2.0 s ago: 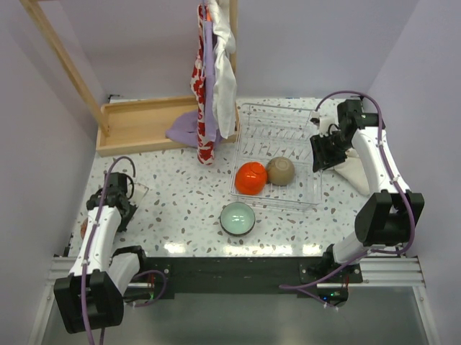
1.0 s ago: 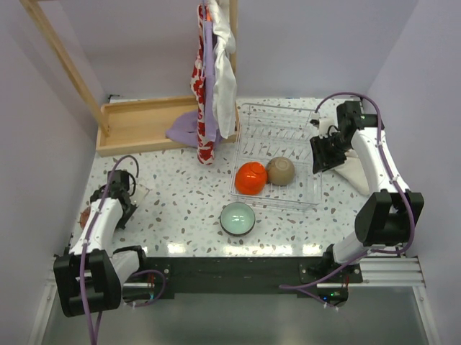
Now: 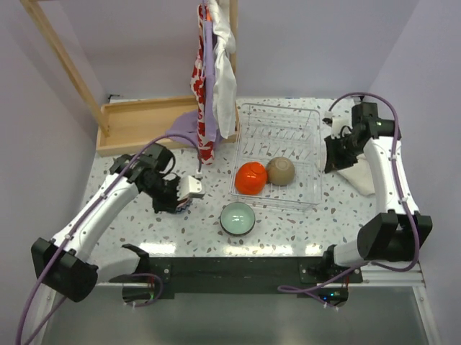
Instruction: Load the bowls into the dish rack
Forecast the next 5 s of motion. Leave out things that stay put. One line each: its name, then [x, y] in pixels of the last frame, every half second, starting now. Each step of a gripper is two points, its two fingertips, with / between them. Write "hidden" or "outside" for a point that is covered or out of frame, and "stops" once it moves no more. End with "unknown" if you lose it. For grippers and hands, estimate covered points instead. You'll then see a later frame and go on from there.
blue and white zigzag bowl: [177, 201] [236, 185] [287, 180] [306, 179] [303, 177] [299, 174] [295, 170] [289, 165] [284, 162] [280, 164] [277, 166]
plain tan bowl: [280, 171] [280, 171] [280, 171] [280, 171] [279, 171] [277, 170] [274, 169] [269, 168] [269, 168] [269, 168] hidden
robot's left gripper: [175, 211]/[175, 211] [226, 202]/[226, 202] [287, 182]/[287, 182] [300, 183]/[300, 183] [295, 177]/[295, 177] [293, 175]/[293, 175] [290, 172]/[290, 172] [288, 163]/[290, 166] [276, 158]/[280, 163] [268, 153]/[272, 159] [261, 162]/[266, 169]
robot's right gripper: [326, 171]/[327, 171] [323, 167]/[345, 165] [327, 173]/[350, 171] [326, 177]/[341, 173] [327, 190]/[328, 190] [313, 186]/[313, 186] [306, 180]/[306, 180] [296, 172]/[296, 172] [291, 169]/[291, 169] [293, 167]/[293, 167] [293, 163]/[294, 163]

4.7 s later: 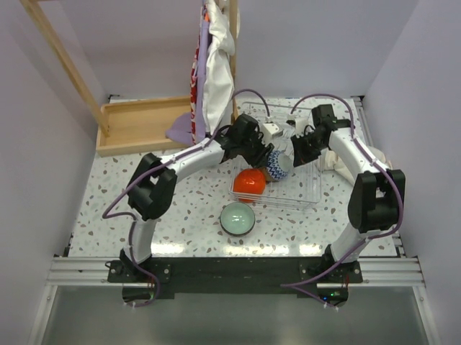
robot's left gripper: [263, 158]/[267, 164] [261, 164]/[265, 171] [263, 167]/[267, 175] [261, 166]/[265, 174] [238, 188]/[238, 200] [232, 222]/[229, 234] [236, 226]/[234, 237] [239, 229]/[237, 236] [235, 232]/[235, 232] [234, 233]/[234, 233] [224, 221]/[224, 221]
robot's right gripper: [295, 165]/[295, 165] [288, 160]/[289, 159] [276, 157]/[276, 157] [264, 154]/[264, 154] [285, 146]/[295, 140] [309, 166]/[326, 159] [316, 178]/[334, 170] [316, 181]/[332, 174] [317, 181]/[331, 175] [319, 178]/[332, 172] [318, 176]/[331, 170]

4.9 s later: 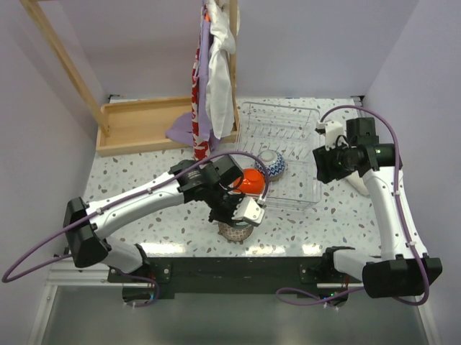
pale green bowl: [236, 213] [225, 209] [213, 206] [202, 202] [249, 174] [291, 182] [296, 179] [301, 171] [304, 176] [306, 180] [306, 180]
robot's left gripper: [235, 225]/[235, 225] [200, 213]/[200, 213] [197, 213]/[197, 217] [196, 212]/[196, 213] [244, 192]/[244, 193] [288, 192]/[288, 193] [296, 180]/[296, 180] [301, 170]/[301, 170] [305, 169]/[305, 169] stops
robot's right gripper: [319, 177]/[331, 171] [316, 174]/[327, 168] [313, 174]/[325, 169] [313, 176]/[324, 171] [321, 168]/[331, 166] [338, 162]/[338, 162] [338, 170]/[338, 170] [336, 176]/[336, 176] stops

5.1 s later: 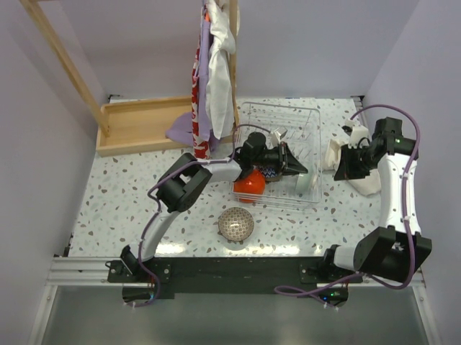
pale green bowl: [306, 180] [291, 179] [292, 185] [292, 186] [292, 186] [292, 186] [292, 186] [292, 186] [294, 185] [297, 181] [283, 181]
robot's left gripper: [307, 172]/[307, 172] [298, 172]/[300, 171] [296, 171]/[297, 170] [296, 139]/[299, 140] [245, 136]/[250, 138] [233, 144]/[239, 147] [229, 143]/[235, 146] [227, 142]/[233, 145] [226, 141]/[233, 144] [233, 139]/[239, 143] [240, 140]/[245, 145]
robot's right gripper: [335, 178]/[335, 178] [335, 178]/[335, 178] [334, 177]/[335, 177] [314, 177]/[322, 171] [291, 178]/[296, 171] [283, 191]/[289, 185] [274, 194]/[282, 188] [276, 194]/[282, 189] [282, 194]/[282, 194] [290, 184]/[291, 183] [271, 176]/[272, 176]

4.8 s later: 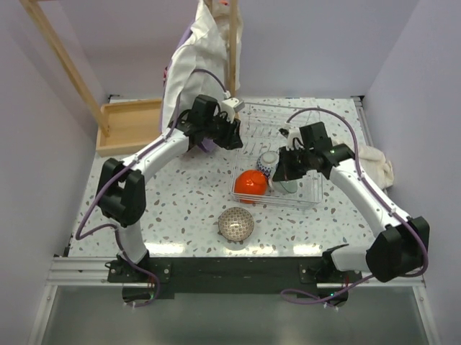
pale green bowl: [285, 181] [280, 182] [281, 183] [292, 185] [296, 187] [297, 188] hidden [297, 188] stops
brown lattice-patterned bowl: [236, 224] [236, 224] [236, 224] [236, 224] [236, 224] [236, 224] [236, 224] [236, 224] [236, 224] [236, 224] [241, 212]
robot's left gripper: [237, 141]/[242, 145] [246, 136]/[251, 141] [256, 135]/[260, 140] [258, 136]/[262, 141] [265, 146]/[268, 153] [260, 154]/[265, 163] [254, 146]/[259, 157] [249, 141]/[257, 156] [247, 140]/[256, 155] [243, 140]/[252, 156] [243, 140]/[252, 156]
robot's right gripper: [275, 178]/[275, 178] [277, 174]/[277, 174] [282, 173]/[283, 174] [303, 176]/[307, 178] [315, 169]/[320, 170] [297, 192]/[304, 182] [271, 208]/[272, 193] [253, 238]/[246, 221] [246, 240]/[239, 227] [243, 242]/[239, 236] [245, 239]/[245, 238]

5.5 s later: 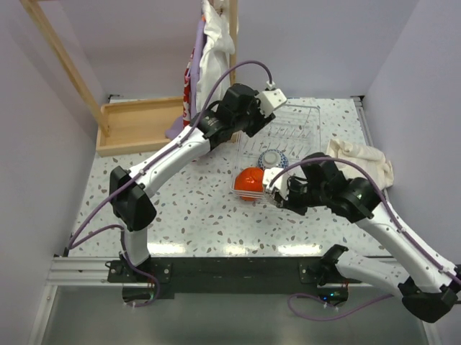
brown lattice-patterned bowl: [282, 193] [292, 178] [279, 179] [282, 179] [286, 182] [289, 182] [293, 182] [297, 180] stops
robot's left gripper: [254, 112]/[262, 123] [268, 122]/[268, 122] [271, 143]/[271, 143] [264, 149]/[264, 149] [263, 174]/[263, 174] [271, 192]/[271, 192] [281, 191]/[281, 191] [290, 189]/[290, 189] [302, 175]/[302, 175] [296, 170]/[297, 175] [271, 142]/[273, 174]
robot's right gripper: [277, 203]/[277, 203] [287, 180]/[287, 180] [282, 176]/[282, 176] [285, 174]/[285, 174] [288, 178]/[288, 178] [291, 177]/[291, 177] [292, 174]/[292, 174] [299, 163]/[303, 159] [301, 166]/[307, 162] [310, 154]/[325, 149] [326, 153]/[353, 154]

